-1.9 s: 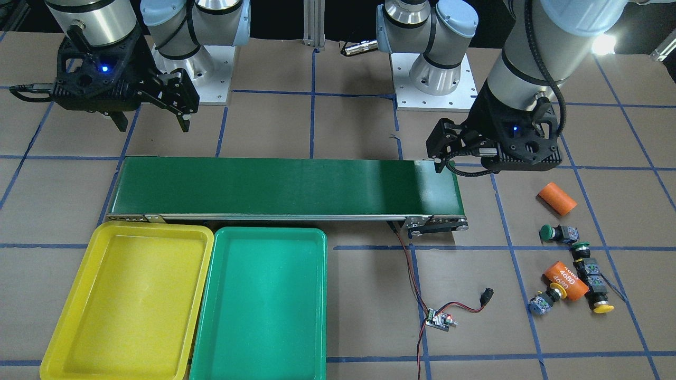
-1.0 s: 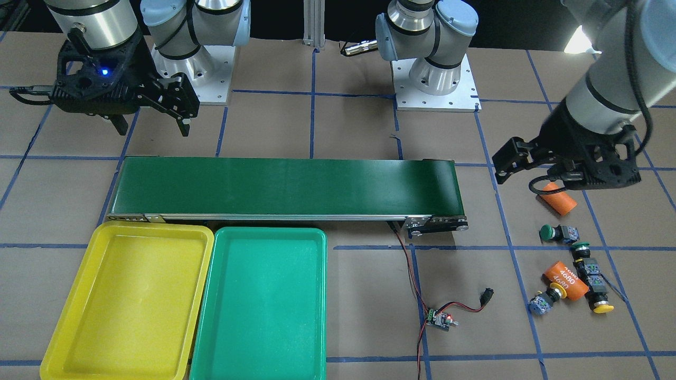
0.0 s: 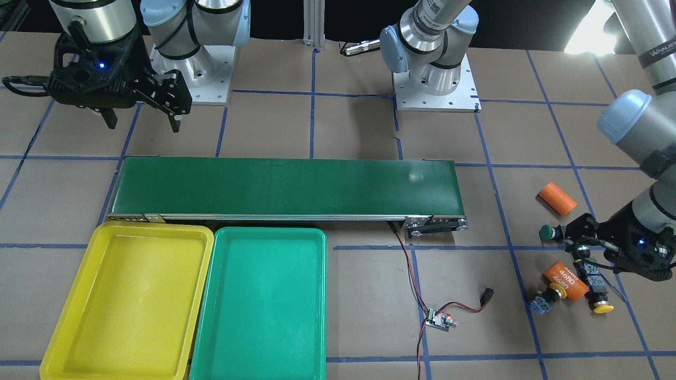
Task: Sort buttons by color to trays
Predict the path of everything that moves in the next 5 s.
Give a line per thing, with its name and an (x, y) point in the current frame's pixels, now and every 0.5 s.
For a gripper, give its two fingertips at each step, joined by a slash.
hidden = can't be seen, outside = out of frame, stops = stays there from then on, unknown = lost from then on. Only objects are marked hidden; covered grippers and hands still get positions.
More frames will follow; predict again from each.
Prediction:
orange cylinder labeled 4680: (566, 280) (566, 280) (566, 280) (566, 280) (567, 279) (572, 277) (578, 274) (544, 250) (497, 219) (450, 188) (433, 182)
robot's left gripper: (612, 271)/(568, 250) (607, 285)/(568, 261) (590, 292)/(555, 266) (586, 292)/(552, 267) (585, 295)/(551, 269) (579, 293)/(546, 268) (590, 286)/(556, 267) (578, 252)/(541, 245) (506, 213)/(471, 215) (459, 182)/(426, 185) (454, 181)/(418, 179)
robot's right gripper: (176, 129)/(118, 126) (177, 126)/(119, 127) (189, 123)/(133, 126) (188, 126)/(134, 125) (188, 127)/(134, 124) (188, 127)/(134, 124) (188, 127)/(134, 125) (188, 127)/(134, 124) (184, 127)/(129, 124) (180, 128)/(125, 123) (172, 131)/(117, 125)

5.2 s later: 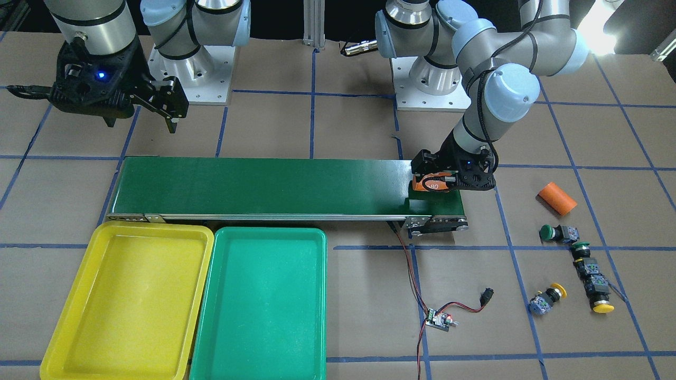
orange cylinder labeled 4680: (431, 183) (423, 182) (415, 182) (407, 182) (399, 182) (391, 182) (385, 182) (379, 182) (372, 182) (365, 182) (358, 182)
yellow button with blue base: (547, 299) (547, 299) (547, 299) (547, 299) (547, 299) (547, 298) (550, 291) (540, 277) (487, 231) (446, 198) (435, 194)
robot's left gripper: (454, 183)/(418, 180) (482, 193)/(444, 193) (531, 229)/(493, 230) (570, 277)/(530, 269) (571, 306)/(533, 284) (562, 311)/(529, 287) (553, 304)/(536, 293) (545, 276)/(529, 271) (483, 225)/(467, 224) (441, 191)/(426, 192) (431, 184)/(416, 184)
robot's right gripper: (175, 135)/(120, 130) (192, 140)/(139, 136) (199, 134)/(148, 136) (202, 130)/(155, 140) (205, 127)/(163, 144) (212, 125)/(177, 147) (220, 127)/(194, 156) (220, 138)/(199, 169) (217, 148)/(201, 180) (209, 158)/(196, 191) (208, 160)/(195, 193)

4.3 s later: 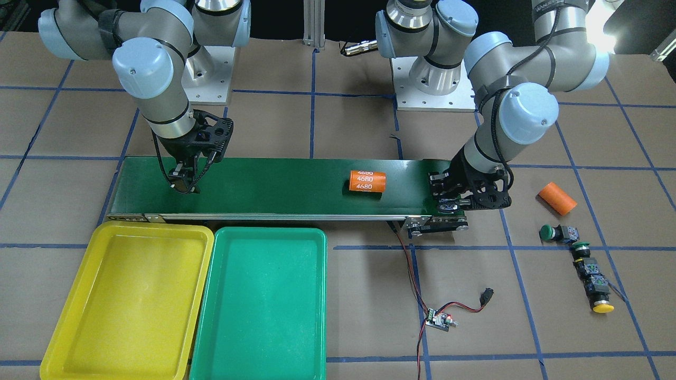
orange cylinder labeled 4680: (368, 182) (360, 182) (353, 182) (346, 182) (340, 182) (334, 182) (327, 182) (320, 182) (314, 182) (306, 182) (299, 182)
yellow button with blue base: (450, 199) (439, 196) (428, 192) (418, 188) (410, 186) (402, 183) (395, 183) (389, 183) (382, 183) (375, 183) (369, 183)
yellow button with black base: (598, 294) (598, 294) (598, 294) (598, 294) (598, 294) (598, 294) (598, 294) (598, 294) (598, 294) (562, 264) (520, 227)
robot's left gripper: (450, 196)/(434, 197) (433, 185)/(418, 186) (438, 184)/(411, 184) (473, 193)/(436, 194) (541, 214)/(505, 214) (607, 255)/(568, 252) (632, 292)/(592, 287) (620, 298)/(583, 292) (613, 301)/(584, 296) (615, 293)/(598, 290) (555, 246)/(538, 244)
robot's right gripper: (210, 157)/(197, 190) (208, 160)/(195, 192) (208, 160)/(195, 193) (208, 160)/(195, 193) (208, 161)/(194, 193) (211, 162)/(189, 192) (216, 164)/(183, 187) (217, 167)/(179, 183) (216, 169)/(175, 177) stops

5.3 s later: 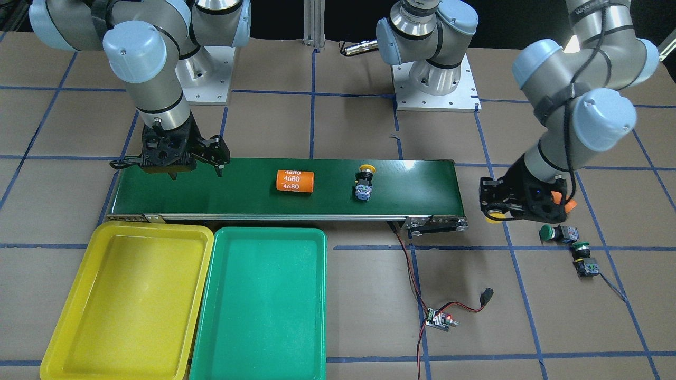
orange cylinder labeled 4680: (295, 182) (287, 182) (280, 182) (273, 181) (265, 181) (258, 181) (250, 180) (242, 180) (235, 180) (227, 180) (220, 180)
yellow button with blue base: (364, 183) (357, 183) (350, 183) (342, 183) (335, 183) (328, 183) (321, 182) (314, 182) (306, 182) (299, 182) (292, 182)
yellow button with black base: (494, 206) (463, 198) (432, 190) (408, 184) (400, 184) (393, 184) (386, 184) (378, 184) (371, 184) (364, 184) (357, 184)
green button with black base: (584, 260) (584, 260) (584, 260) (584, 260) (584, 260) (584, 260) (584, 260) (584, 260) (577, 256) (522, 228) (467, 200)
robot's left gripper: (500, 212)/(483, 209) (440, 186)/(424, 185) (426, 183)/(409, 182) (449, 183)/(411, 183) (507, 204)/(468, 205) (586, 238)/(548, 236) (602, 261)/(566, 256) (600, 266)/(565, 260) (592, 267)/(575, 264) (554, 248)/(536, 247) (465, 202)/(448, 202)

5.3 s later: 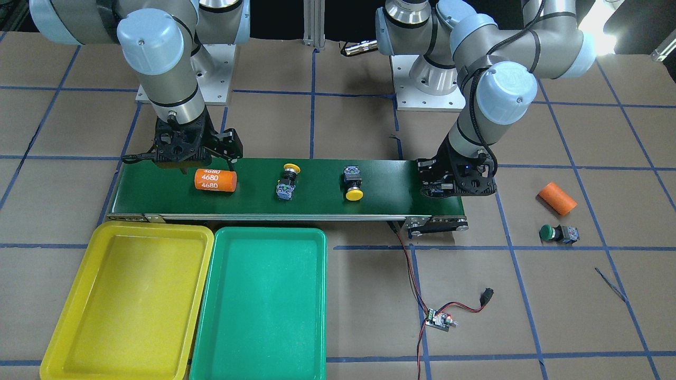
orange cylinder labeled 4680: (215, 180) (208, 180) (200, 180) (192, 180) (185, 180) (177, 180) (170, 179) (163, 179) (155, 179) (148, 178) (143, 178)
yellow button with blue base: (287, 182) (281, 182) (273, 182) (265, 182) (258, 182) (251, 182) (244, 182) hidden hidden hidden hidden
yellow button with black base: (353, 184) (346, 184) (339, 184) (331, 184) (324, 184) (317, 184) (310, 184) (303, 183) (296, 183) (290, 183) (283, 183)
green button with black base: (434, 183) (420, 186) (413, 186) (405, 186) (399, 186) (392, 186) (385, 186) (378, 186) (371, 186) (365, 186) (358, 186)
green button with black base: (559, 234) (559, 234) (559, 234) (559, 234) (559, 234) (559, 234) (559, 234) (559, 233) (559, 232) (545, 226) (500, 209)
robot's left gripper: (442, 187)/(426, 187) (428, 188)/(410, 188) (454, 193)/(417, 194) (533, 213)/(495, 213) (571, 223)/(536, 219) (579, 237)/(545, 231) (580, 238)/(546, 233) (575, 235)/(543, 230) (572, 235)/(541, 231) (557, 225)/(531, 223) (495, 194)/(465, 192)
robot's right gripper: (231, 168)/(188, 170) (231, 168)/(188, 171) (232, 169)/(189, 172) (230, 169)/(188, 172) (234, 172)/(194, 174) (245, 175)/(205, 176) (250, 177)/(211, 178) (251, 185)/(214, 187) (242, 190)/(221, 190) (234, 199)/(216, 200) (206, 226)/(187, 227)

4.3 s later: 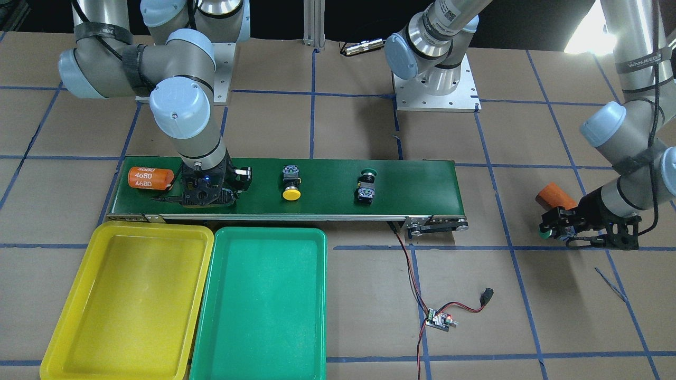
orange cylinder labeled 4680: (150, 178) (144, 178) (139, 178) (133, 178) (125, 179) (106, 181) (86, 184) (79, 183) stops
yellow button with black base: (292, 183) (285, 183) (278, 183) (271, 183) (265, 183) (258, 183) (252, 183) (244, 183) (237, 183) (230, 185) (224, 195)
green button with black base: (367, 186) (360, 186) (354, 186) (347, 186) (341, 186) (335, 186) (329, 186) (322, 186) (314, 186) (307, 186) (301, 185)
green button with black base: (559, 231) (514, 215) (469, 198) (425, 182) (420, 192) (414, 193) (409, 193) (401, 193) (394, 193) (387, 193) (382, 193)
robot's left gripper: (566, 232)/(540, 229) (517, 204)/(488, 202) (456, 180)/(426, 179) (436, 182)/(407, 181) (439, 191)/(403, 189) (474, 195)/(437, 196) (545, 196)/(509, 197) (585, 204)/(553, 208) (582, 210)/(552, 214) (574, 201)/(546, 206) (567, 198)/(548, 201)
robot's right gripper: (237, 194)/(219, 195) (219, 217)/(199, 218) (187, 246)/(167, 247) (182, 261)/(158, 263) (191, 254)/(152, 257) (209, 227)/(170, 230) (242, 196)/(205, 197) (249, 180)/(216, 181) (250, 176)/(219, 177) (247, 179)/(223, 180) (238, 190)/(220, 191)

